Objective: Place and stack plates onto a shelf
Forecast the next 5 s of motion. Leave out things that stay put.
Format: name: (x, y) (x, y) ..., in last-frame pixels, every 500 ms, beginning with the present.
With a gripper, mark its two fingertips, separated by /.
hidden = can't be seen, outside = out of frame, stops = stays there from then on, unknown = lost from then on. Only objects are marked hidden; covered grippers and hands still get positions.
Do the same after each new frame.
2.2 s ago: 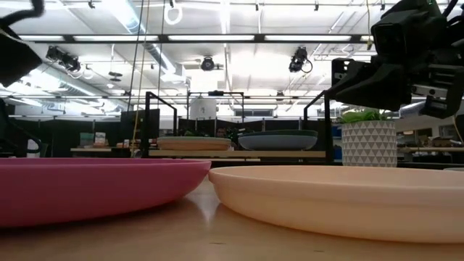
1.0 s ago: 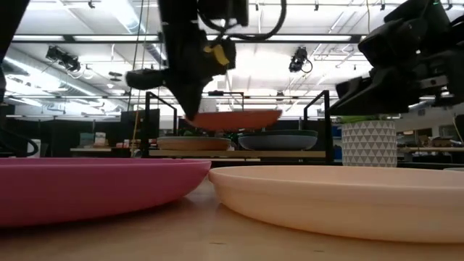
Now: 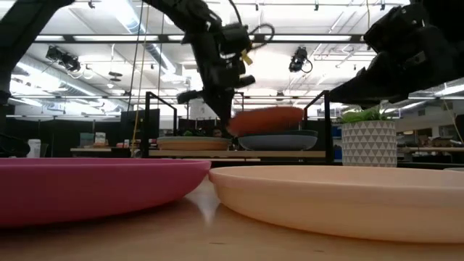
orange plate: (265, 121) (278, 123) (279, 129) (279, 136) stops
magenta plate: (69, 188) (69, 188) (69, 188) (69, 188) (69, 188) (69, 188) (69, 188) (69, 188) (69, 188) (69, 188) (79, 158)
robot's left gripper: (229, 125)/(229, 125) (241, 126)/(240, 127) (247, 122)/(241, 126) (229, 121)/(225, 122) (171, 110)/(166, 107) (92, 83)/(84, 75) (21, 103)/outside (6, 182)/outside (97, 119)/(92, 116) (149, 152)/(152, 153) (127, 195)/(124, 205)
robot's right gripper: (329, 96)/(326, 99) (320, 100)/(318, 103) (320, 105)/(318, 108) (316, 90)/(314, 91) (309, 83)/(307, 81) (312, 76)/(307, 75) (311, 83)/(307, 81) (317, 83)/(311, 80) (321, 91)/(314, 89) stops

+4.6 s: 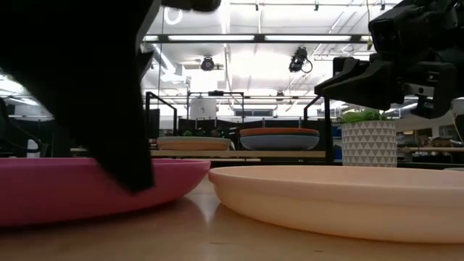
magenta plate: (69, 188) (83, 147) (161, 88) (234, 74) (256, 95) (264, 114) (275, 129) (278, 131) stops
peach plate: (362, 201) (373, 201) (377, 202) stops
robot's left gripper: (142, 176)/(141, 186) (110, 193)/(108, 196) (182, 54)/(182, 54) (233, 68)/(233, 69) (250, 95)/(250, 95) (249, 111)/(248, 111) (252, 120)/(249, 123) (252, 121)/(247, 124) (250, 110)/(248, 112) (246, 128)/(245, 129) (246, 122)/(245, 123)
robot's right gripper: (322, 93)/(315, 91) (322, 92)/(315, 90) (326, 90)/(318, 88) (337, 124)/(328, 123) (338, 128)/(330, 130) (322, 112)/(317, 114) (316, 104)/(312, 107) stops

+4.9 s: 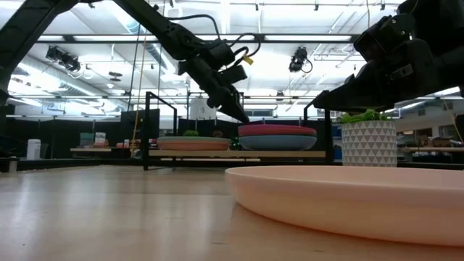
peach plate: (377, 202) (377, 202) (377, 202) (377, 202) (377, 202) (377, 202) (335, 175) (230, 110) (204, 110) (198, 127) (194, 136)
robot's left gripper: (248, 121)/(247, 121) (242, 126)/(241, 127) (237, 110)/(232, 109) (222, 129)/(214, 130) (240, 135)/(209, 148) (250, 170)/(212, 187) (225, 194)/(222, 196) (183, 99)/(182, 99) (201, 112)/(201, 112) (197, 131)/(197, 131) (199, 120)/(199, 121)
robot's right gripper: (316, 102)/(313, 104) (317, 102)/(314, 105) (314, 98)/(311, 100) (314, 103)/(311, 102) (309, 104)/(307, 103) (310, 103)/(307, 102) (309, 103)/(307, 103) (308, 101)/(306, 100) stops

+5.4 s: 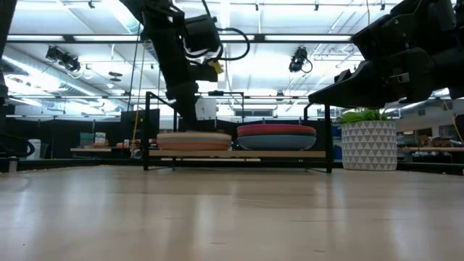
beige plate: hidden hidden hidden hidden hidden hidden hidden (420, 185) (393, 181) (383, 183) (327, 162)
robot's left gripper: (196, 127)/(196, 129) (210, 111)/(210, 110) (214, 102)/(210, 102) (209, 103)/(204, 103) (199, 103)/(193, 103) (180, 108)/(173, 108) (203, 87)/(195, 88) (244, 117)/(235, 123) (278, 151)/(268, 162) (285, 174)/(275, 185) (276, 183)/(275, 184)
robot's right gripper: (313, 98)/(309, 99) (314, 104)/(310, 104) (318, 127)/(313, 126) (418, 134)/(396, 136) outside/(457, 158) outside outside (405, 162)/(405, 162) (357, 156)/(357, 156) (349, 152)/(349, 152) (339, 122)/(339, 124)

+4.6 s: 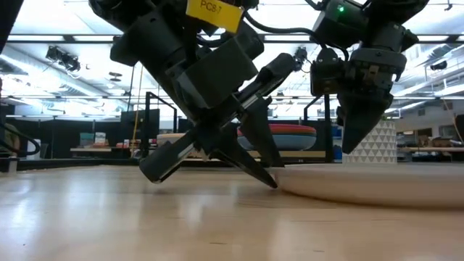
beige plate: (382, 184) (313, 157) (245, 129) (203, 113) (211, 101) (210, 106) (203, 119) (199, 128) (194, 136) stops
robot's left gripper: (284, 177)/(276, 185) (270, 180)/(269, 181) (216, 117)/(215, 117) (158, 113)/(158, 113) (182, 98)/(182, 98) (199, 104)/(198, 104) (195, 116)/(195, 116) (199, 115)/(198, 115) (204, 74)/(202, 72) (175, 63)/(173, 61) (149, 64)/(148, 62)
robot's right gripper: (347, 151)/(347, 152) (333, 104)/(333, 105) (335, 51)/(334, 53) (346, 57)/(345, 58) (343, 84)/(342, 84) (339, 90)/(338, 90) (344, 91)/(343, 92) (344, 89)/(343, 90) (354, 75)/(354, 75) (367, 78)/(367, 78) (372, 75)/(371, 75)

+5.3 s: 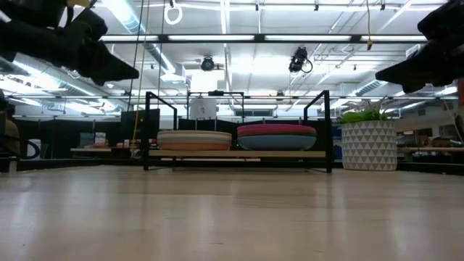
robot's left gripper: (140, 74)/(139, 72) (131, 82)/(131, 82) (122, 80)/(122, 80) (114, 89)/(113, 89) (119, 40)/(119, 40) stops
robot's right gripper: (376, 76)/(376, 76) (377, 71)/(377, 72) (377, 72)/(376, 72) (377, 69)/(377, 70) (384, 65)/(383, 65) stops

